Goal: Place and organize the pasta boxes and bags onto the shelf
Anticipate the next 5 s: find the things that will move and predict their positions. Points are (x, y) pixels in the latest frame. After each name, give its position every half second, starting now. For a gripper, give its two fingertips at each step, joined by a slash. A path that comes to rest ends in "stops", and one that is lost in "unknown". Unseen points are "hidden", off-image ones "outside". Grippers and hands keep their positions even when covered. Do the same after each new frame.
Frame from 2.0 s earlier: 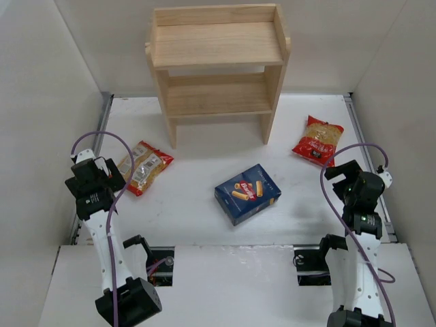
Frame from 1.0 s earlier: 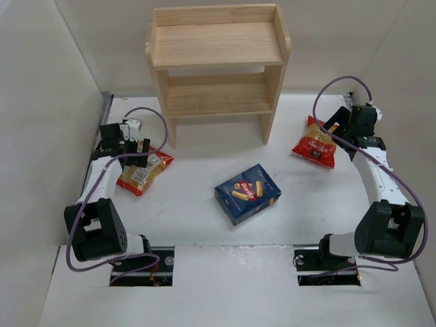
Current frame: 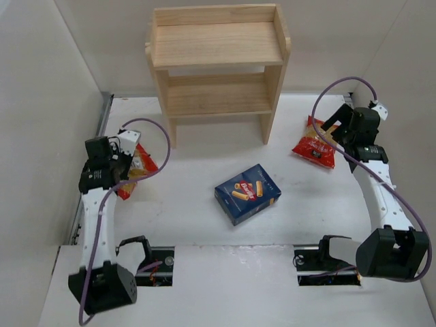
red pasta bag with barcode: (133, 170) (74, 37) (181, 5) (187, 25) (187, 28) (187, 28) (187, 28) (187, 28) (187, 29) stops
red pasta bag with black logo: (318, 142) (318, 142) (318, 142) (318, 142) (318, 141) (322, 138) (333, 111) (310, 14) (242, 14) (238, 27) (236, 26)
robot's left gripper: (124, 165)/(126, 165) (67, 35)/(71, 36) outside outside/(191, 10) outside (72, 18)/(105, 28) (66, 79)/(95, 81) (72, 94)/(101, 95) (73, 101)/(101, 101) stops
robot's right gripper: (327, 122)/(346, 138) (321, 123)/(340, 138) (316, 130)/(335, 145) (314, 122)/(332, 136) (314, 126)/(331, 138) (320, 132)/(321, 133) (352, 102)/(354, 103) outside outside (242, 4)/(253, 8) (236, 6)/(267, 11)

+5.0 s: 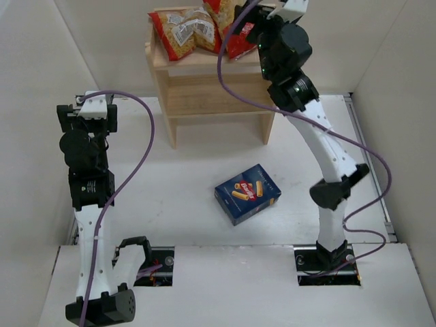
blue Barilla pasta box: (247, 194) (247, 194) (246, 194) (232, 200) (234, 191) (236, 184) (231, 181) (220, 182) (212, 183) stops
robot's left gripper: (73, 104)/(101, 104) (93, 129)/(126, 134) (141, 163)/(165, 176) (146, 164)/(169, 178) (144, 162)/(168, 176) (147, 161)/(169, 175) (186, 168)/(204, 184) (173, 165)/(194, 176) (177, 166)/(197, 176) (181, 178)/(202, 183) (159, 180)/(181, 176)
robot's right gripper: (236, 6)/(267, 11) (241, 148)/(264, 140) (255, 174)/(274, 176) (247, 189)/(248, 189) (258, 183)/(259, 184) (256, 175)/(257, 176) (237, 166)/(238, 167) (211, 168)/(215, 168) (203, 173)/(227, 168) (201, 180)/(226, 176) (203, 176)/(217, 175)

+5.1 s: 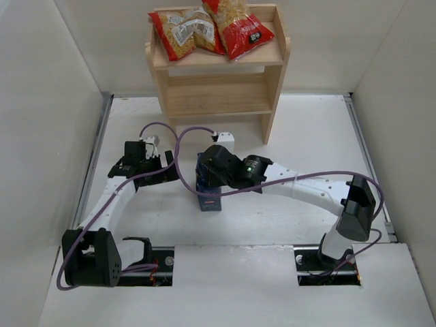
blue Barilla pasta box: (209, 181) (229, 176) (228, 163) (217, 134) (208, 98) (202, 92) (201, 92) (204, 93) (204, 93) (206, 90) (206, 90)
robot's left gripper: (158, 180)/(179, 176) (156, 180)/(178, 176) (155, 179)/(177, 176) (155, 179)/(177, 176) (151, 181)/(173, 177) (149, 183)/(171, 179) (149, 183)/(170, 179) (149, 184)/(171, 181) (147, 185)/(169, 181) (140, 185)/(162, 179) (130, 183)/(153, 178)
robot's right gripper: (209, 177)/(214, 176) (238, 171)/(242, 172) (244, 160)/(245, 163) (236, 130)/(236, 133) (230, 96)/(229, 99) (224, 88)/(224, 93) (227, 85)/(231, 97) (228, 88)/(238, 95) (216, 115)/(218, 115) (224, 102)/(225, 103) (284, 134)/(306, 143)

